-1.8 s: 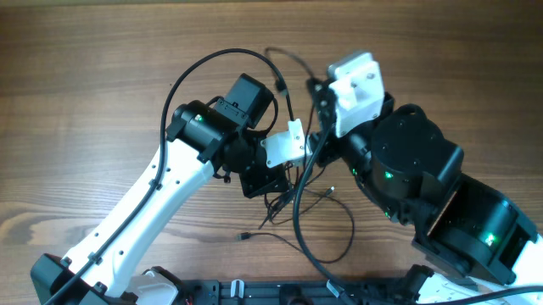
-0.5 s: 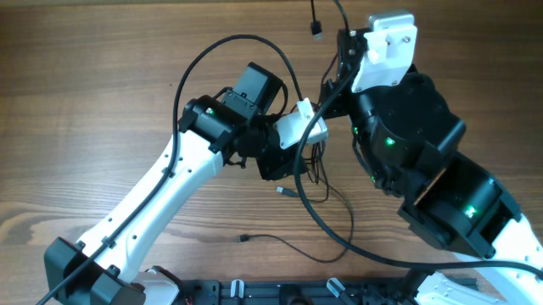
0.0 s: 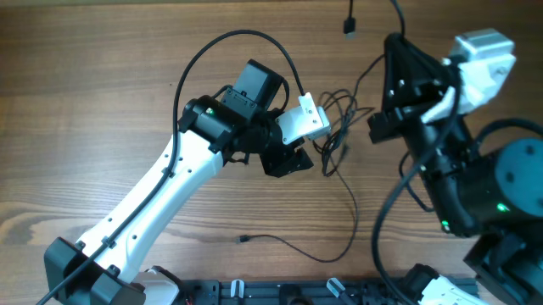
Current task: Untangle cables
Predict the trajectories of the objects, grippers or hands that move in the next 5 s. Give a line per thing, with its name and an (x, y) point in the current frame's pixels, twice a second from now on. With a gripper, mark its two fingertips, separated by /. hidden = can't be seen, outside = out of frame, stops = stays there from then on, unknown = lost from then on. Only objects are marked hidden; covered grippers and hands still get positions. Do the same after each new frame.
thin black cable: (344, 127) (350, 136) (346, 127) (346, 130) (344, 149) (322, 174) (318, 174) (276, 157) (250, 169) (252, 165) (255, 161)
knotted black cable: (338, 131) (342, 148) (337, 144) (332, 142) (317, 151) (312, 144) (305, 144) (255, 114) (214, 134) (212, 122) (210, 110)
robot's left gripper: (304, 145)/(311, 166) (316, 138)/(323, 160) (341, 149)/(346, 171) (332, 161)/(332, 161) (326, 153)/(326, 153) (326, 146)/(326, 146) (319, 145)/(319, 145) (256, 89)/(256, 89) (210, 63)/(219, 56) (182, 79)/(199, 64) (155, 111)/(175, 95)
robot's right gripper: (391, 39)/(391, 39) (380, 47)/(380, 46) (371, 49)/(371, 49) (391, 54)/(392, 54) (409, 87)/(478, 103) (335, 113)/(393, 104) (350, 103)/(369, 100) (382, 76)/(437, 89) (304, 132)/(339, 103) (297, 149)/(325, 120) (268, 142)/(299, 127)

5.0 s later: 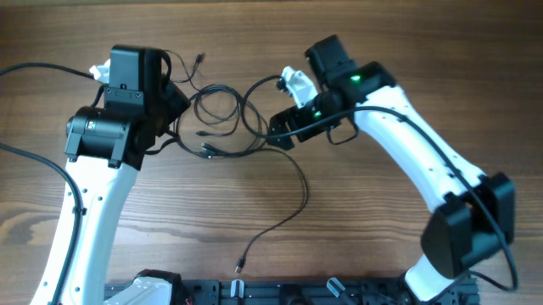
thin black cable: (255, 161) (255, 161) (255, 161) (247, 161) (244, 133) (282, 102) (323, 102) (336, 133) (342, 151) stops
knotted black cable: (210, 110) (210, 110) (210, 110) (210, 110) (207, 107) (234, 103) (282, 111) (328, 140) (356, 157) stops
robot's left gripper: (155, 111)/(175, 95) (155, 122)/(174, 107) (155, 124)/(173, 109) (156, 123)/(173, 109) (156, 123)/(173, 109) (156, 123)/(173, 109) (156, 123)/(173, 110) (192, 116)/(203, 113) (213, 115)/(226, 115) stops
robot's right gripper: (268, 142)/(299, 127) (271, 168)/(302, 149) (297, 190)/(331, 175) (290, 183)/(291, 183) (287, 151)/(287, 151) (339, 66)/(339, 66) (416, 59)/(417, 59) (377, 79)/(378, 79) (340, 120)/(391, 111) (326, 132)/(369, 120) (351, 125)/(386, 123)

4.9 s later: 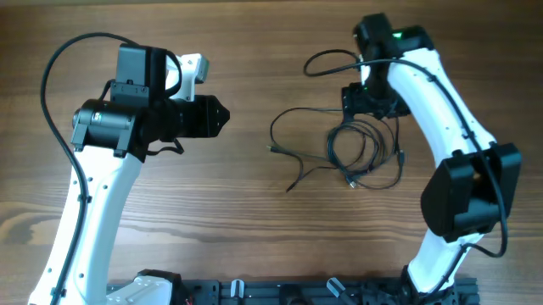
thin black cable: (339, 148) (339, 148) (336, 148) (335, 148) (328, 148) (315, 138) (315, 105) (320, 125) (313, 136) (298, 137) (260, 126)
knotted black cable: (356, 157) (356, 157) (352, 156) (350, 155) (343, 154) (336, 145) (324, 120) (317, 135) (307, 141) (292, 141) (261, 133)
robot's left gripper: (213, 115)/(228, 116) (213, 116)/(229, 116) (213, 116)/(229, 116) (213, 116)/(229, 116) (213, 116)/(229, 116) (213, 116)/(229, 116) (227, 117)/(241, 119) (282, 107)/(306, 129) (283, 103)/(304, 122) (299, 115)/(302, 117) (288, 108)/(288, 108)
robot's right gripper: (350, 119)/(386, 116) (347, 153)/(379, 152) (338, 145)/(361, 145) (338, 146)/(356, 147) (343, 146)/(343, 146) (334, 141)/(334, 141) (344, 96)/(345, 96) (337, 107)/(337, 107) (324, 116)/(324, 116) (332, 118)/(332, 118) (373, 115)/(373, 115)

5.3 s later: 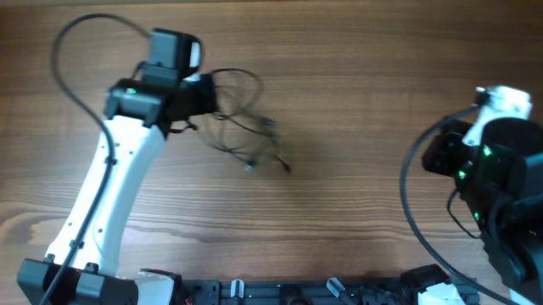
thin black cable: (238, 119) (235, 132) (231, 136) (227, 135) (225, 134) (225, 134) (225, 134) (224, 135) (229, 141) (257, 165) (297, 199)
knotted black cable: (242, 129) (245, 126) (245, 125) (243, 123) (242, 123) (242, 123) (242, 123) (242, 124) (244, 130) (270, 155) (309, 191)
robot's left gripper: (205, 95)/(205, 95) (234, 98)/(239, 99) (253, 85)/(257, 87) (220, 83)/(223, 82) (216, 98)/(219, 98) (200, 92)/(203, 92) (199, 95)/(201, 95) (198, 97)/(201, 97) (198, 99)/(201, 99) (200, 100)/(202, 100) (237, 111)/(244, 113)
robot's right gripper: (445, 120)/(446, 120) (390, 115)/(426, 115) (339, 144)/(376, 128) (291, 139)/(321, 122) (246, 110)/(271, 101) (236, 124)/(261, 119) (242, 122)/(258, 120) (247, 129)/(256, 129) (273, 161)/(274, 161) (290, 120)/(290, 120) (330, 127)/(330, 127)

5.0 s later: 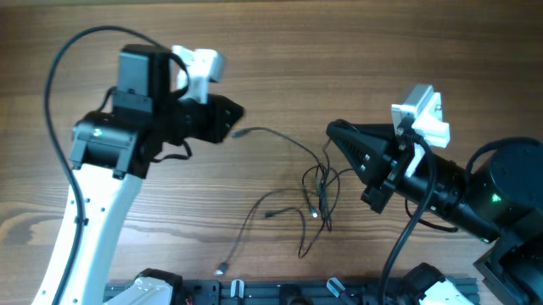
thin black cable: (297, 199) (297, 191) (352, 140) (379, 134) (383, 131) (376, 146) (386, 136) (386, 136) (386, 136) (386, 136) (384, 130)
knotted black cable: (309, 191) (314, 193) (352, 148) (369, 163) (370, 165) (366, 164) (358, 161) stops
robot's left gripper: (237, 111)/(244, 113) (283, 139)/(289, 147) (295, 156)/(301, 164) (335, 145)/(342, 163) (332, 144)/(337, 158) (351, 180)/(356, 202) (392, 194)/(394, 212) (394, 143)/(407, 163) (412, 129)/(444, 162) (430, 132)/(456, 166) (442, 156)/(443, 156)
robot's right gripper: (330, 127)/(330, 127) (361, 99)/(361, 99) (463, 41)/(464, 41) (443, 52)/(444, 52) (515, 80)/(516, 81) (494, 91)/(494, 91) (436, 81)/(437, 81) (435, 82)/(435, 82) (434, 85)/(434, 85) (433, 87)/(434, 87) (433, 91)/(433, 91)

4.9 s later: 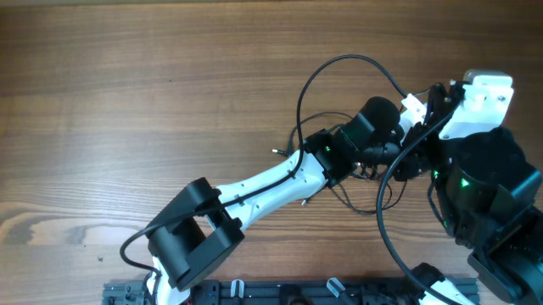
thin black cable: (386, 136) (378, 106) (259, 81) (221, 84) (223, 90) (225, 93) (226, 93) (225, 95) (231, 100) (237, 104) (241, 109)
robot's left gripper: (439, 151)/(446, 160) (401, 123)/(401, 123) (261, 38)/(261, 38) (223, 39)/(223, 39) (218, 42)/(218, 42) (214, 44)/(214, 44) (209, 45)/(209, 45) (209, 46)/(209, 46) (213, 52)/(213, 52) (232, 58)/(232, 58) (230, 55)/(230, 55)
robot's right gripper: (433, 90)/(433, 90) (436, 89)/(480, 96) (416, 94)/(482, 101) (336, 123)/(386, 110) (351, 144)/(399, 139) (341, 158)/(385, 156) (273, 136)/(297, 112) (234, 146)/(250, 104) (228, 117)/(251, 79) (222, 104)/(244, 73) (220, 95)/(240, 67)

